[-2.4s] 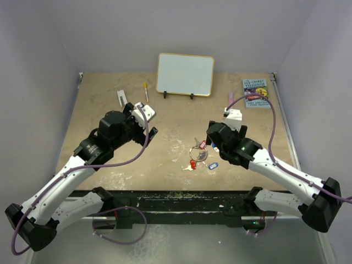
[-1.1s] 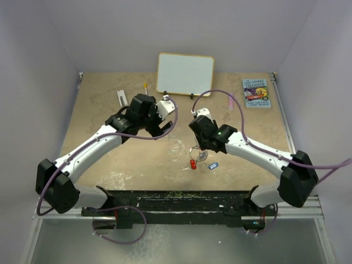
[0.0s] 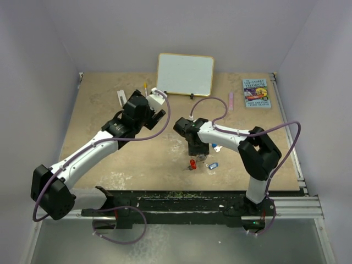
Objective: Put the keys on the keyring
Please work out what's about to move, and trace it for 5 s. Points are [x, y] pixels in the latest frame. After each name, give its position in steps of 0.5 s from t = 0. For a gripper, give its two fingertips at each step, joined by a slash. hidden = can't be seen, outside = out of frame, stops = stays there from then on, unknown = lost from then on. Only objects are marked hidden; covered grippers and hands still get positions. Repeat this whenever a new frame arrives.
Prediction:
large keyring with red-tagged keys: [197, 155] [198, 155] [201, 156] [202, 156] [202, 156] [210, 155] [216, 156] stops
robot's left gripper: [136, 102]/[152, 115] [135, 104]/[151, 117] [134, 105]/[150, 117] [134, 107]/[150, 119] [135, 107]/[150, 120] [135, 106]/[151, 119] [135, 108]/[151, 120] [139, 108]/[154, 121] [144, 107]/[157, 121] [163, 102]/[174, 120] [177, 106]/[185, 125]
robot's right gripper: [197, 155]/[205, 154] [199, 157]/[204, 157] [217, 152]/[223, 152] [219, 135]/[225, 135] [200, 149]/[206, 148] [211, 155]/[218, 154] [232, 137]/[238, 138] [223, 155]/[229, 157] [223, 148]/[227, 150] [223, 149]/[226, 152] [225, 151]/[229, 154]

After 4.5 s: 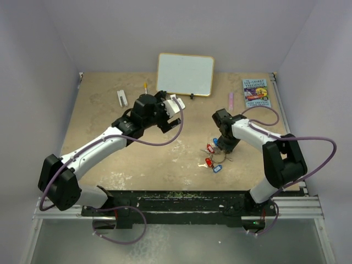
large keyring with red-tagged keys: [216, 156] [216, 156] [216, 156] [216, 156] [216, 156] [213, 156] [214, 154] [223, 144] [236, 136] [235, 139] [234, 141]
key with solid blue tag: [218, 144] [218, 144] [218, 144] [218, 144] [217, 143] [213, 143] [211, 143] [214, 140] stops
robot's left gripper: [165, 103]/[175, 120] [177, 106]/[185, 125] [181, 109]/[188, 128] [180, 112]/[187, 131] [180, 115]/[186, 133] [179, 115]/[186, 134] [175, 111]/[184, 128] [190, 114]/[196, 131] [216, 118]/[214, 136] [217, 132]/[211, 145] [217, 135]/[212, 145]
robot's right gripper: [223, 150]/[227, 152] [225, 151]/[229, 154] [227, 146]/[231, 150] [227, 146]/[230, 149] [225, 147]/[228, 149] [217, 147]/[217, 147] [214, 148]/[214, 148] [228, 119]/[228, 119] [249, 118]/[249, 118] [246, 123]/[246, 123] [246, 125]/[246, 125]

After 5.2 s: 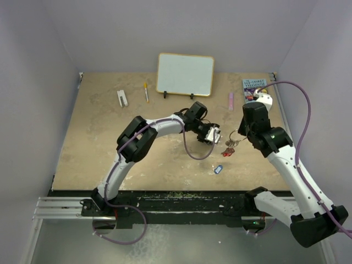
large keyring with red-tagged keys: [234, 142] [237, 141] [238, 140] [235, 141] [237, 139] [239, 139] [241, 139] [242, 138] [240, 135] [240, 139] [242, 140]
robot's left gripper: [219, 136]/[215, 145] [219, 138]/[216, 142] [219, 134]/[216, 139] [217, 135]/[213, 140] [217, 138]/[212, 142] [215, 138]/[209, 142] [212, 129]/[204, 141] [223, 115]/[218, 131] [215, 125]/[208, 140] [206, 125]/[205, 141] [206, 127]/[215, 139]

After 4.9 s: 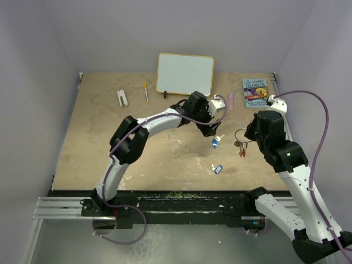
large keyring with red-tagged keys: [242, 141] [241, 138] [242, 141] [242, 142] [240, 143] [240, 145] [240, 144] [240, 145] [238, 144] [234, 142] [223, 136]
key with solid blue tag: [217, 141] [217, 141] [217, 141] [217, 141] [217, 141] [217, 141] [217, 141] [217, 141] [213, 137] [201, 120] [186, 100]
robot's left gripper: [208, 121]/[216, 135] [211, 126]/[222, 138] [203, 124]/[216, 137] [206, 124]/[218, 137] [211, 127]/[222, 139] [214, 132]/[220, 138] [215, 134]/[218, 138] [217, 135]/[217, 135] [219, 135]/[219, 135] [205, 117]/[205, 117] [190, 97]/[190, 97]
robot's right gripper: [249, 125]/[249, 125] [249, 125]/[249, 125] [252, 127]/[252, 127] [251, 128]/[251, 128] [248, 131]/[248, 131] [249, 132]/[249, 132] [249, 132]/[249, 132] [248, 133]/[248, 133] [247, 133]/[247, 133] [243, 131]/[243, 131] [232, 121]/[232, 121]

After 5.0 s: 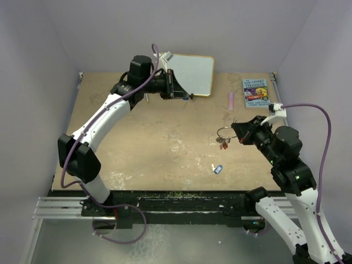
large keyring with red-tagged keys: [225, 137] [203, 118] [186, 113] [172, 106] [167, 104] [168, 107] [165, 108] [164, 106] stops
key with solid blue tag: [186, 100] [186, 100] [171, 89] [171, 91] [170, 94] [168, 93] [167, 91] stops
robot's left gripper: [190, 96]/[190, 96] [185, 92]/[185, 92] [168, 83]/[168, 83] stops
robot's right gripper: [233, 123]/[233, 123] [206, 101]/[206, 101] [184, 95]/[184, 95] [173, 94]/[173, 94] [169, 90]/[169, 90] [170, 89]/[170, 89] [166, 92]/[166, 92] [166, 92]/[166, 92] [166, 91]/[166, 91] stops

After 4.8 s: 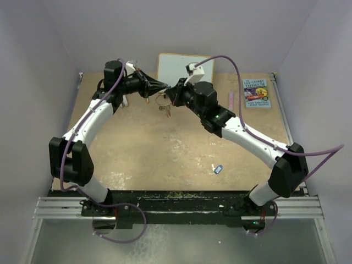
large keyring with red-tagged keys: [164, 104] [166, 103] [168, 104] [168, 104] [168, 103] [167, 104] [166, 103] [160, 102] [169, 124] [175, 148] [175, 151]
key with solid blue tag: [168, 89] [169, 89] [169, 89] [170, 88] [170, 87] [170, 87] [169, 86] [168, 87] [170, 116] [171, 141] [171, 147]
robot's left gripper: [167, 85]/[167, 85] [167, 85]/[167, 85] [167, 84]/[167, 84] [167, 84]/[167, 84] [168, 82]/[168, 82] [168, 84]/[168, 84] [168, 84]/[168, 84] [166, 82]/[166, 82] [166, 86]/[166, 85] [166, 95]/[167, 92] [174, 113]/[180, 116]
robot's right gripper: [167, 90]/[167, 90] [168, 89]/[168, 89] [169, 89]/[169, 89] [171, 86]/[171, 86] [170, 88]/[170, 88] [169, 89]/[169, 89] [168, 88]/[168, 88] [162, 91]/[162, 91] [167, 95]/[167, 95] [173, 109]/[173, 109] [198, 143]/[207, 145]

